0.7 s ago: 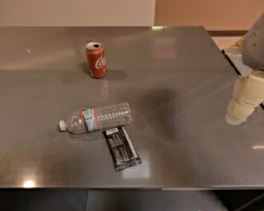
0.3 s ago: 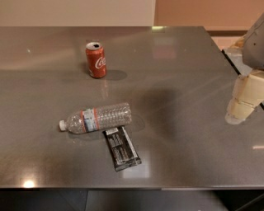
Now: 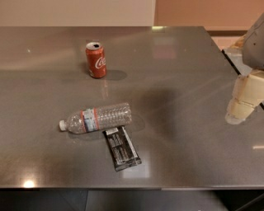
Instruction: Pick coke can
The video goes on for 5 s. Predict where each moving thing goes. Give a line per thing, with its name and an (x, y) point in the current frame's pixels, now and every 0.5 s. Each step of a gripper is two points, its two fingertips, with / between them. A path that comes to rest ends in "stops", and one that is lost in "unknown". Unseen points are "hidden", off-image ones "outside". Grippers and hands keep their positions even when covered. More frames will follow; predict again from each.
robot gripper with cream fingers: (233, 121)/(226, 52) (196, 99)/(204, 43) (166, 88)/(182, 40) (138, 82)/(161, 39) (122, 78)/(148, 40) (110, 75)/(138, 41) (101, 74)/(130, 42) (93, 74)/(123, 44) (87, 73)/(118, 45) (84, 72)/(114, 45) (83, 67)/(108, 46)

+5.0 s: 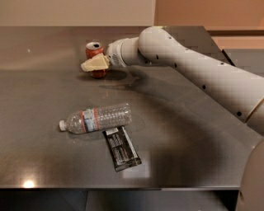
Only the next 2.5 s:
red coke can: (96, 60) (97, 60) (100, 55) (105, 48) (114, 39) (130, 29)
robot gripper with cream fingers: (83, 67)/(108, 46) (87, 62)/(102, 49) (91, 56)/(102, 46) (97, 48)/(108, 38) (106, 39)/(117, 28) (122, 30)/(132, 18)

